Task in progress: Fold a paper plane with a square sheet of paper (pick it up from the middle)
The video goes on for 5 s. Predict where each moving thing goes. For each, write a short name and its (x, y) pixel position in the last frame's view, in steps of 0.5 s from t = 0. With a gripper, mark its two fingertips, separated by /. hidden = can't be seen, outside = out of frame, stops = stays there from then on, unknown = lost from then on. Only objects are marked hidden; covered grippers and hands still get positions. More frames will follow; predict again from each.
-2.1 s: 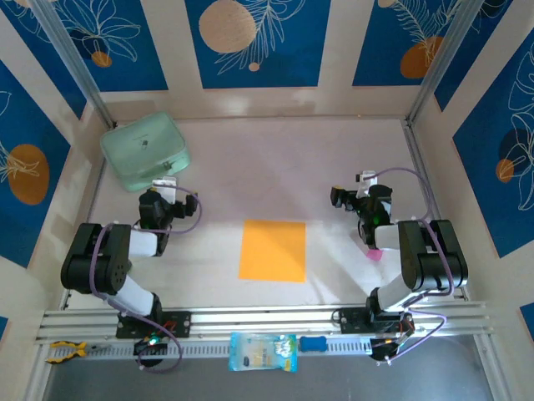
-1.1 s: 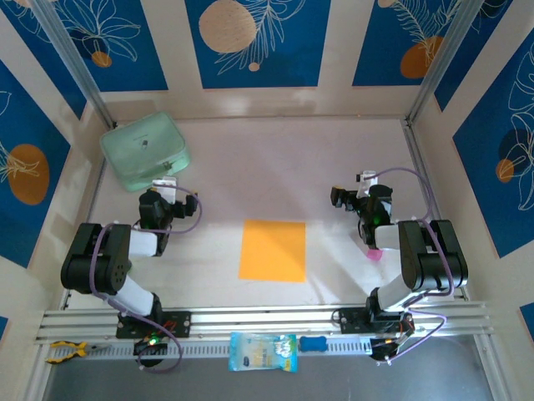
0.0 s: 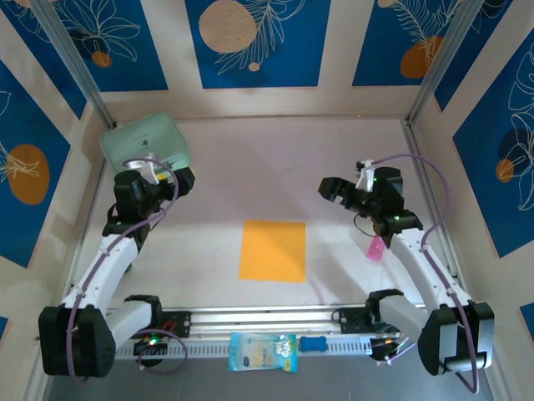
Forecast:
orange paper sheet: (273, 251) (273, 251) (266, 245) (253, 236) (249, 235) (249, 235) (249, 235) (249, 235) (249, 235) (250, 235) (259, 234)
robot's left gripper: (164, 176)/(188, 170) (183, 204)/(199, 191) (189, 217)/(207, 205) (193, 225)/(211, 214) (214, 234)/(236, 229) (238, 226)/(263, 230) (239, 227)/(264, 231) (239, 228)/(264, 233) (239, 229)/(264, 234) (240, 229)/(264, 234) (247, 231)/(260, 233)
robot's right gripper: (321, 184)/(340, 191) (276, 238)/(294, 245) (272, 240)/(291, 250) (251, 232)/(272, 238) (271, 218)/(291, 226) (292, 217)/(310, 228) (295, 217)/(313, 229) (296, 219)/(314, 231) stops

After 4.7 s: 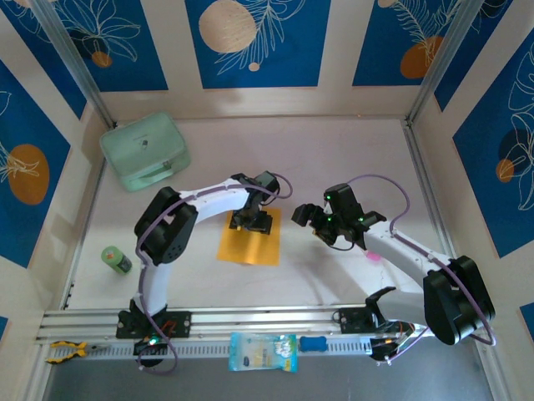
orange paper sheet: (250, 235) (265, 233) (280, 231) (283, 233) (279, 238) (278, 241) (275, 242) (271, 243) stops
robot's left gripper: (242, 230)/(262, 234) (250, 230)/(262, 231) (278, 223)/(287, 220) (272, 229)/(281, 225) (268, 234)/(277, 229) (269, 236)/(277, 231) (262, 239)/(273, 234) (252, 238)/(264, 235) stops
robot's right gripper: (296, 219)/(314, 231) (302, 217)/(321, 230) (313, 209)/(332, 221) (314, 215)/(332, 228) (309, 221)/(325, 235) (300, 226)/(316, 240) (294, 228)/(308, 239) (292, 230)/(302, 238) (287, 230)/(297, 237) (288, 231)/(296, 238) (282, 238)/(285, 240)

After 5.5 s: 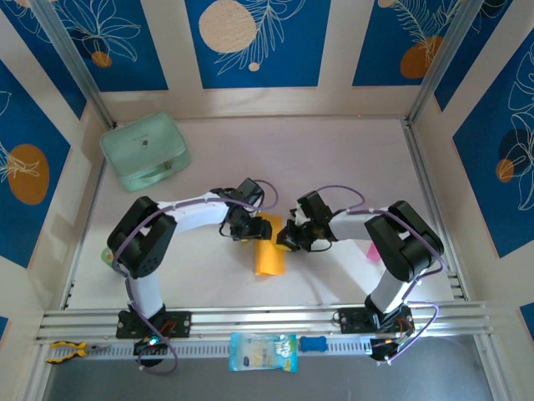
robot's right gripper: (277, 244)/(278, 245) (278, 244)/(279, 245) (278, 244)/(279, 244) (280, 228)/(284, 230) (299, 229)/(304, 233) (299, 230)/(304, 234) (297, 233)/(302, 236) stops

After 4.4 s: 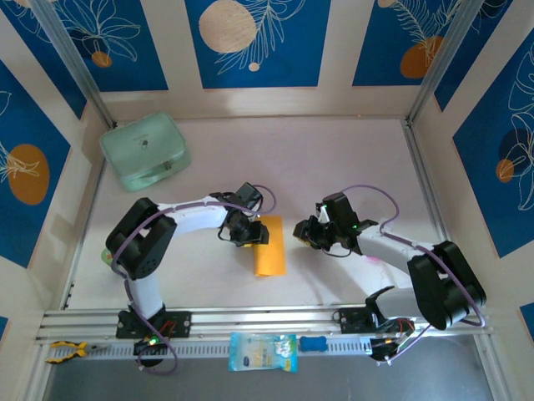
orange paper sheet: (270, 246) (270, 246) (270, 246) (270, 246) (270, 246) (270, 246) (270, 246) (272, 244) (277, 241) stops
robot's left gripper: (252, 245)/(263, 244) (252, 245)/(263, 244) (252, 245)/(263, 244) (252, 245)/(264, 244) (252, 245)/(264, 244) (252, 245)/(264, 244) (252, 245)/(264, 244) (252, 245)/(264, 244) (257, 229)/(268, 227) (277, 231)/(277, 231) (273, 239)/(273, 239)
robot's right gripper: (295, 234)/(300, 237) (295, 234)/(300, 237) (295, 234)/(300, 237) (293, 236)/(298, 239) (292, 236)/(297, 239) (288, 238)/(289, 238) (276, 240)/(276, 240) (276, 244)/(276, 244) (283, 238)/(283, 238) stops

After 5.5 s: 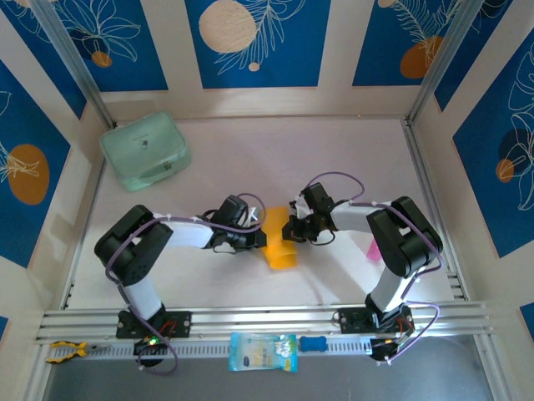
robot's left gripper: (266, 244)/(266, 244) (270, 244)/(271, 244) (264, 252)/(265, 252) (271, 251)/(271, 251) (266, 257)/(266, 257) (272, 257)/(272, 257) (270, 263)/(270, 263) (273, 262)/(273, 262) (270, 270)/(270, 270) (263, 266)/(263, 266) (268, 233)/(268, 233)

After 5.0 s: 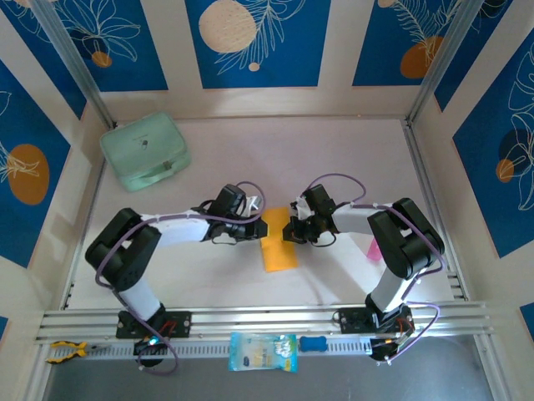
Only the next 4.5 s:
robot's left gripper: (268, 233)/(268, 233) (265, 238)/(266, 238) (266, 225)/(266, 225) (263, 228)/(263, 228) (265, 222)/(266, 222) (263, 218)/(263, 218) (259, 211)/(259, 211) (256, 206)/(257, 206) (246, 203)/(246, 203) (244, 195)/(245, 195)

